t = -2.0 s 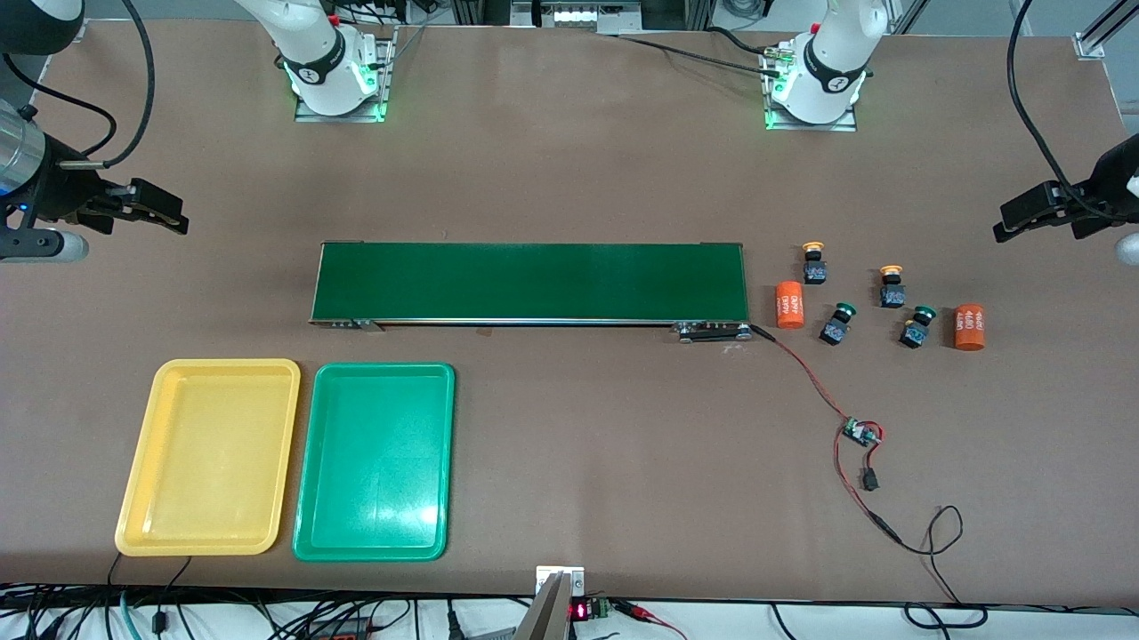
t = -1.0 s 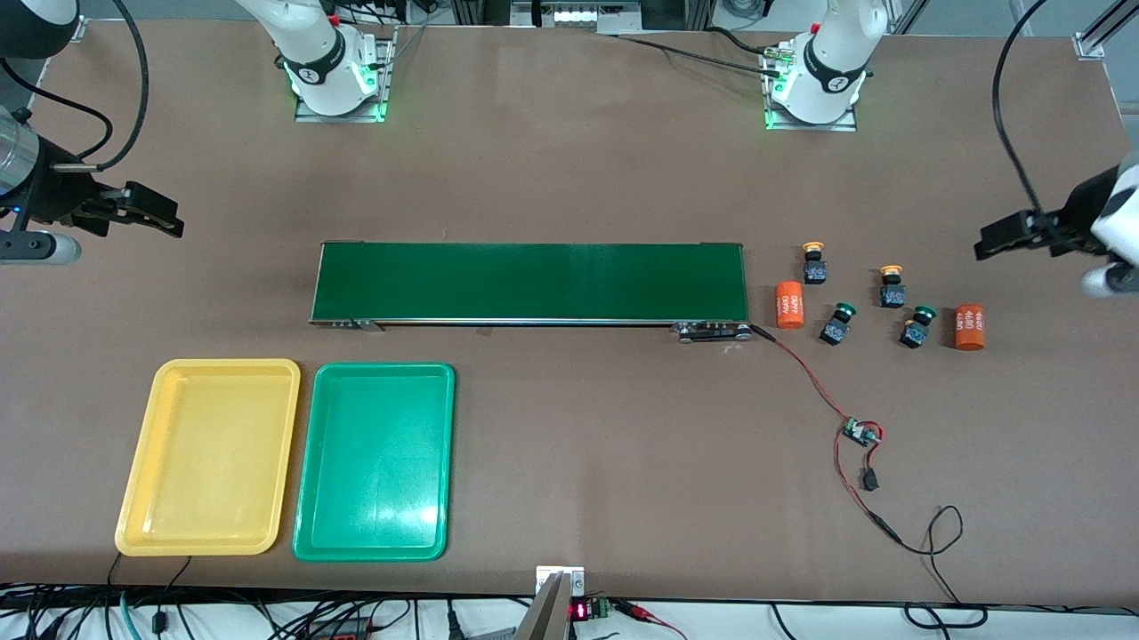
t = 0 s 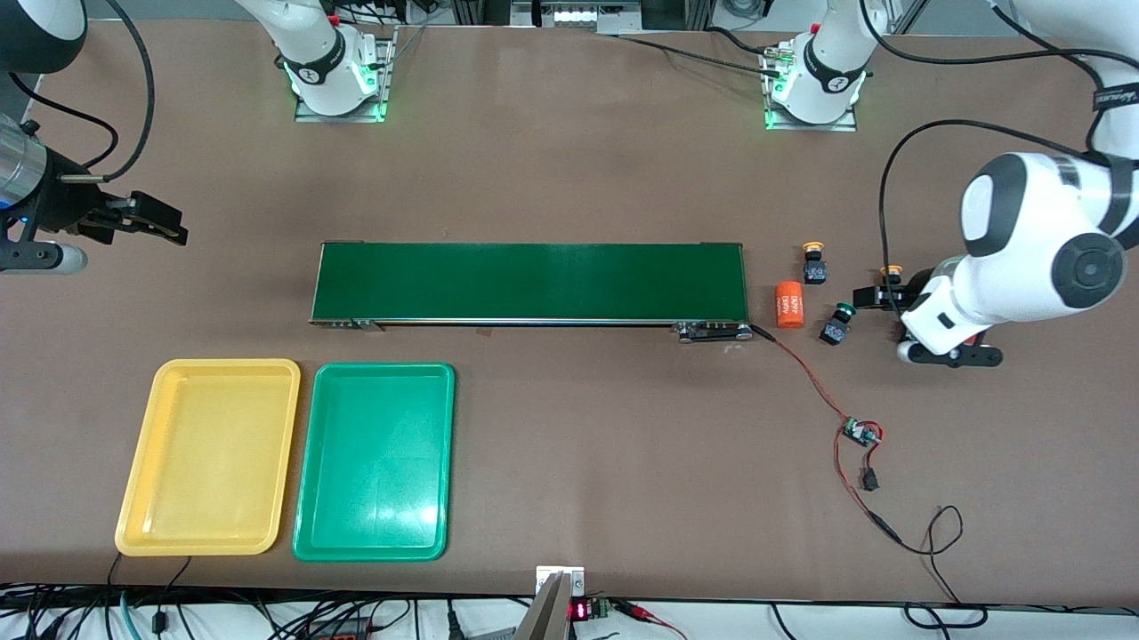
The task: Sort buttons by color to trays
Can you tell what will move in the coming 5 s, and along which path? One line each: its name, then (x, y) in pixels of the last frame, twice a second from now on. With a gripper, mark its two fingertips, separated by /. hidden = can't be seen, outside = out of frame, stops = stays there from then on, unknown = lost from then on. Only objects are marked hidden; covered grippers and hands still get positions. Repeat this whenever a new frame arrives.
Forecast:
orange cylinder: (788, 304) (788, 304) (789, 306) (792, 317) (795, 328) (722, 300) (714, 287) (706, 281) (696, 280) (684, 281) (672, 281)
robot's left gripper: (856, 304)/(910, 306) (796, 300)/(843, 306) (775, 303)/(819, 309) (770, 294)/(800, 300) (783, 316)/(808, 321) (721, 272)/(743, 288) (724, 268)/(732, 292) (720, 275)/(719, 299) (715, 260)/(710, 303) (828, 294)/(847, 343) (913, 307)/(960, 336)

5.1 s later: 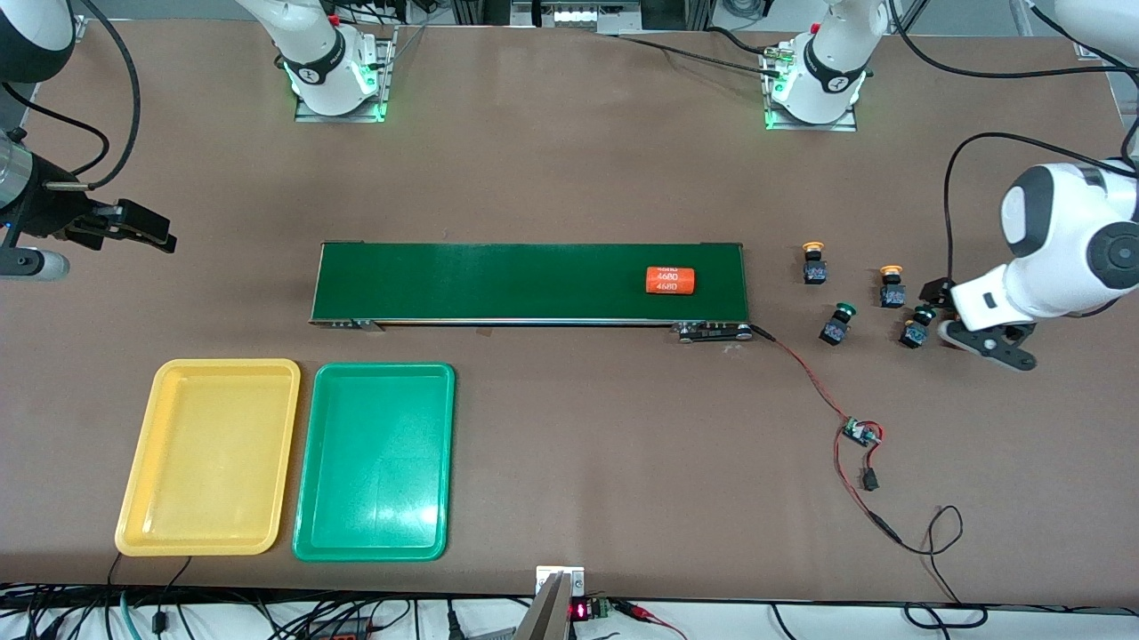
orange cylinder: (669, 281) (657, 281) (646, 281) (634, 281) (623, 281) (612, 281) (599, 281) (587, 281) (575, 280) (563, 279) (552, 279)
orange cylinder: hidden (970, 327) (973, 329) (977, 332) (946, 336) (852, 334) (730, 291) (703, 279) (696, 277) (686, 281) (675, 283)
robot's left gripper: (928, 307)/(979, 329) (960, 307)/(1007, 316) (950, 313)/(995, 322) (958, 320)/(982, 325) (968, 331)/(993, 344) (854, 320)/(867, 345) (728, 278)/(728, 303) (714, 265)/(713, 288) (725, 266)/(729, 313) (832, 307)/(864, 348) (830, 317)/(870, 339)

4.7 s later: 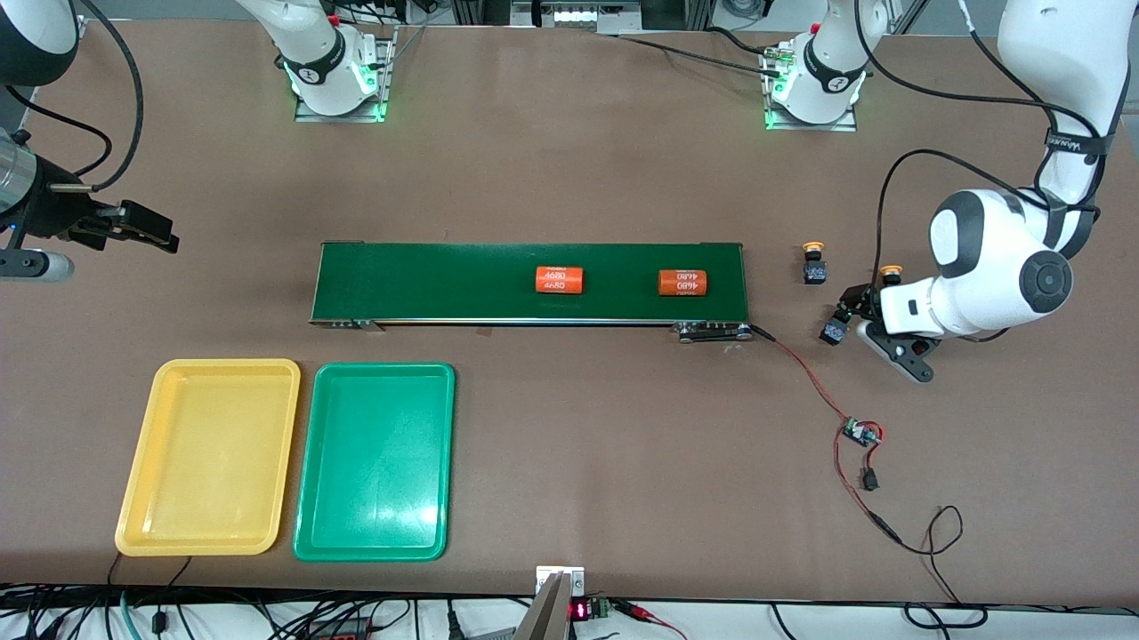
orange cylinder: (559, 279) (549, 279) (538, 279) (527, 279) (516, 279) (506, 279) (495, 279) (484, 279) (474, 279) (463, 279) (453, 279)
orange cylinder: (682, 283) (672, 283) (661, 283) (651, 283) (640, 283) (629, 282) (618, 279) (607, 277) (598, 277) (588, 277) (576, 277)
green push button: (836, 324) (836, 324) (838, 324) (839, 325) (836, 316) hidden (705, 279) (703, 280) (699, 281) (694, 283) (683, 283)
robot's left gripper: (840, 313)/(877, 345) (827, 322)/(868, 343) (820, 323)/(858, 344) (822, 326)/(845, 339) (830, 329)/(848, 339) (761, 289)/(782, 295) (706, 280)/(728, 285) (699, 288)/(722, 293) (735, 286)/(786, 292) (869, 316)/(917, 309) (906, 326)/(953, 336)
robot's right gripper: (106, 244)/(173, 247) (107, 244)/(174, 246) (108, 244)/(174, 246) (108, 244)/(174, 246) (111, 244)/(177, 246) (117, 245)/(183, 246) (129, 250)/(194, 252) (184, 202)/(243, 203) (264, 183)/(319, 185) (303, 199)/(358, 196) (309, 199)/(363, 195)

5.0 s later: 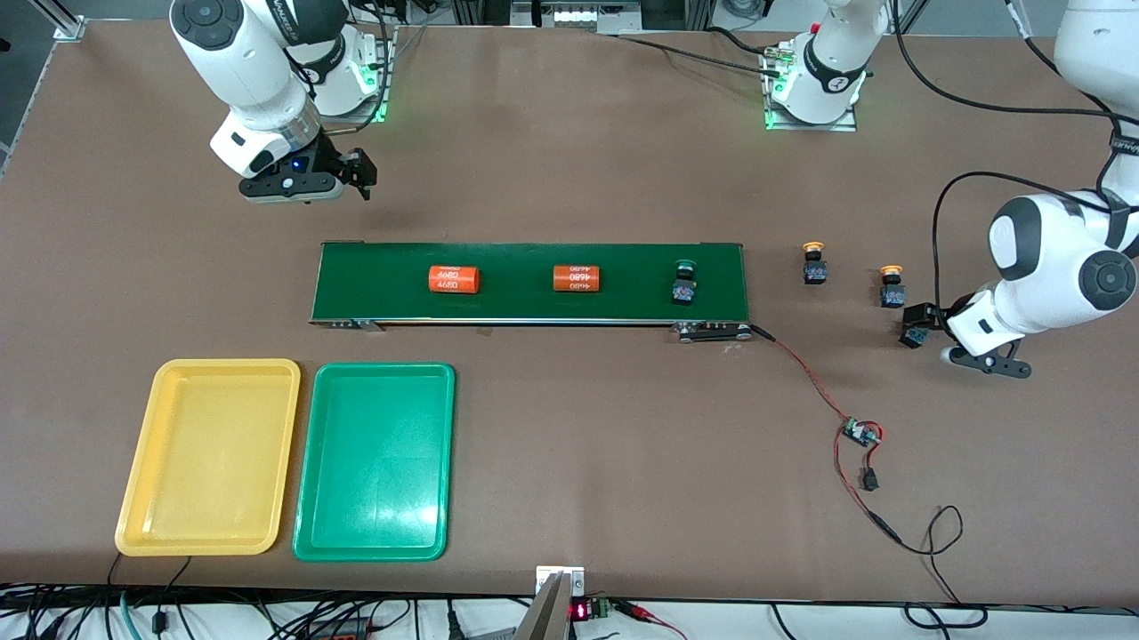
orange cylinder: (454, 279) (444, 279) (432, 279) (420, 279) (409, 279) (398, 279) (386, 279) (376, 279) (365, 279) (353, 279) (342, 279)
orange cylinder: (577, 277) (567, 277) (555, 277) (543, 277) (531, 277) (520, 277) (509, 277) (498, 277) (487, 277) (476, 277) (465, 277)
green push button: (683, 283) (673, 283) (662, 283) (651, 283) (640, 283) (629, 283) (618, 283) (606, 283) (595, 283) (584, 283) (573, 283)
green push button: (917, 327) (917, 327) (919, 326) (921, 326) (893, 318) (814, 300) (736, 281) (696, 275) (691, 279) (679, 277) (668, 277)
robot's left gripper: (906, 325)/(953, 336) (906, 326)/(949, 347) (897, 322)/(939, 344) (905, 329)/(925, 339) (902, 319)/(921, 329) (802, 295)/(822, 302) (700, 276)/(720, 278) (685, 283)/(704, 285) (683, 281)/(727, 286) (780, 302)/(826, 300) (804, 284)/(849, 287)
robot's right gripper: (309, 200)/(363, 196) (311, 201)/(365, 199) (319, 216)/(373, 215) (349, 221)/(401, 224) (334, 227)/(387, 226) (331, 224)/(383, 220) (329, 228)/(382, 225) (381, 234)/(431, 236) (397, 235)/(446, 236) (402, 234)/(451, 236) (419, 247)/(468, 248)

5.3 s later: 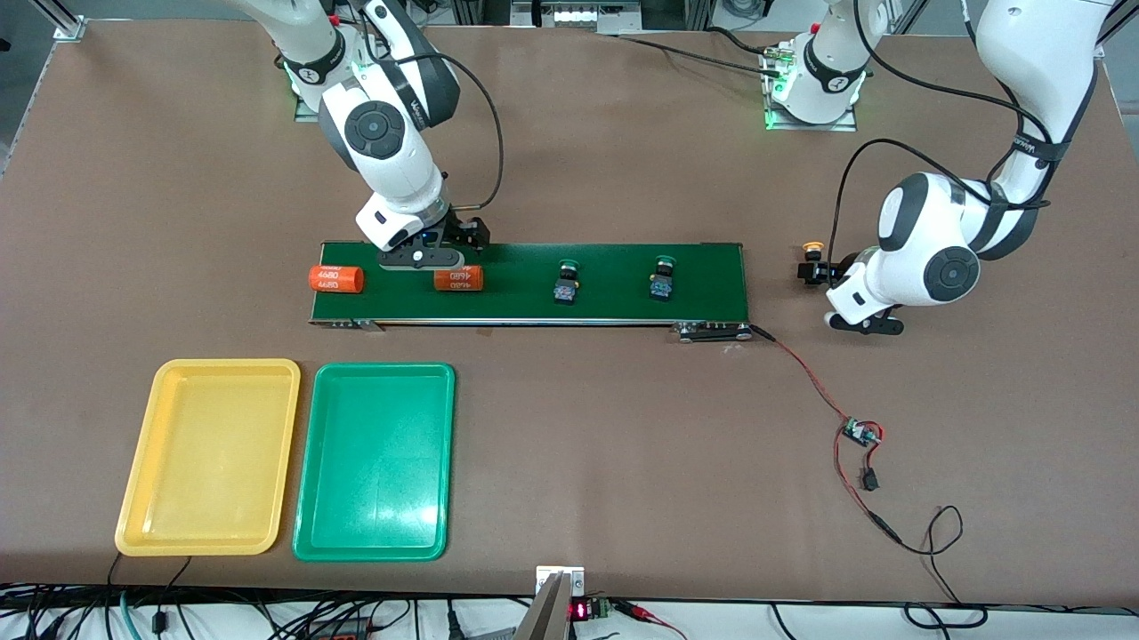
orange cylinder: (336, 279) (309, 283) (282, 287) (258, 290) stops
orange cylinder: (459, 277) (447, 277) (436, 277) (424, 277) (415, 277) (404, 277) (393, 277) (382, 277) (372, 277) (360, 277) hidden
green push button: (566, 283) (555, 283) (544, 283) (533, 283) (522, 283) (512, 283) (501, 282) (493, 281) hidden hidden hidden
green push button: (662, 277) (650, 277) (639, 277) (627, 277) (618, 277) (608, 277) (597, 278) (585, 279) (575, 279) (565, 279) (553, 279)
yellow push button: (813, 263) (813, 263) (812, 263) (812, 266) (818, 290) (758, 280) (717, 270) (705, 270) (697, 275) (686, 276) (676, 276)
robot's left gripper: (804, 273)/(848, 277) (795, 268)/(838, 273) (793, 263)/(835, 267) (801, 264)/(820, 266) (813, 293)/(833, 295) (750, 290)/(770, 296) (703, 271)/(723, 277) (696, 277)/(722, 285) (774, 305)/(821, 314) (885, 312)/(931, 321) (877, 296)/(921, 305)
robot's right gripper: (426, 252)/(475, 253) (438, 254)/(486, 257) (438, 257)/(486, 260) (432, 255)/(481, 259) (431, 255)/(480, 259) (440, 264)/(489, 268) (451, 278)/(499, 282) (464, 284)/(509, 288) (479, 287)/(500, 288) (456, 299)/(479, 300) (384, 355)/(410, 355)

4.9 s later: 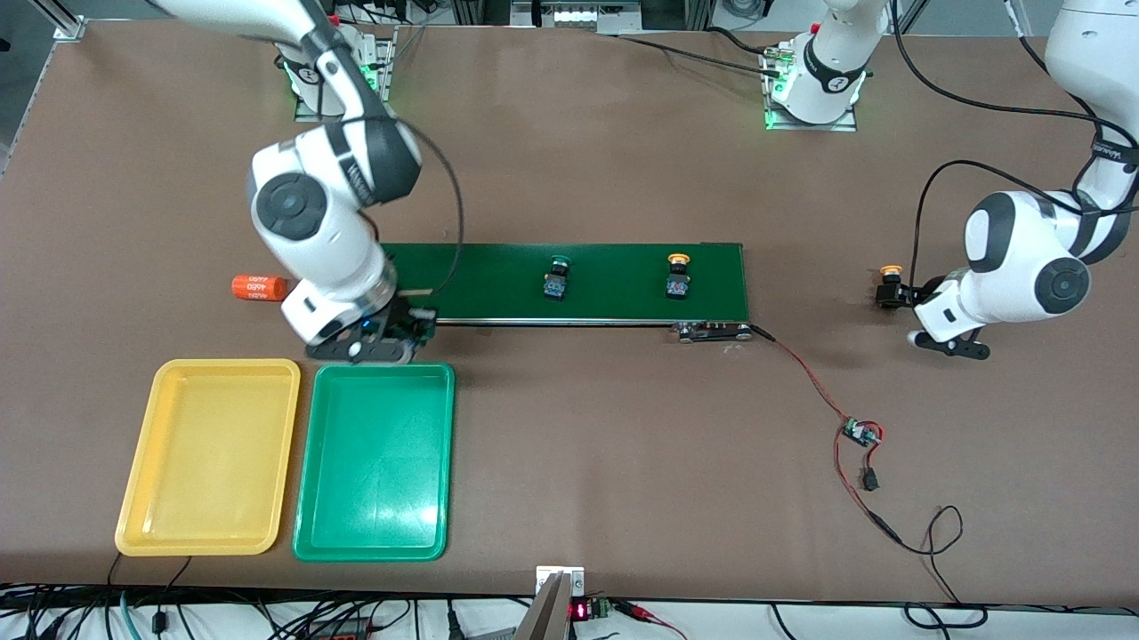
green push button: (555, 279) (545, 279) (535, 279) (525, 279) (515, 279) (504, 279) (493, 279) (482, 279) (472, 279) (461, 279) hidden
yellow push button: (678, 276) (668, 276) (658, 276) (648, 276) (637, 276) (626, 276) (615, 276) (604, 276) (594, 276) (584, 276) (573, 276)
yellow push button: (892, 286) (892, 286) (892, 286) (896, 294) hidden hidden hidden (697, 286) (689, 288) (677, 288) (667, 288)
robot's left gripper: (880, 299)/(925, 308) (874, 293)/(917, 303) (873, 289)/(904, 296) (888, 296)/(908, 301) (815, 297)/(836, 303) (724, 277)/(745, 281) (694, 291)/(714, 293) (685, 297)/(722, 301) (769, 345)/(823, 347) (878, 352)/(941, 349) (988, 326)/(1056, 322)
robot's right gripper: (396, 340)/(421, 341) (351, 417)/(376, 416) (364, 438)/(387, 437) (353, 437)/(396, 433) (346, 409)/(396, 405) (337, 328)/(388, 325) (390, 259)/(439, 264) (411, 267)/(457, 273) (421, 273)/(469, 277) (428, 271)/(475, 274) (437, 275)/(470, 276)

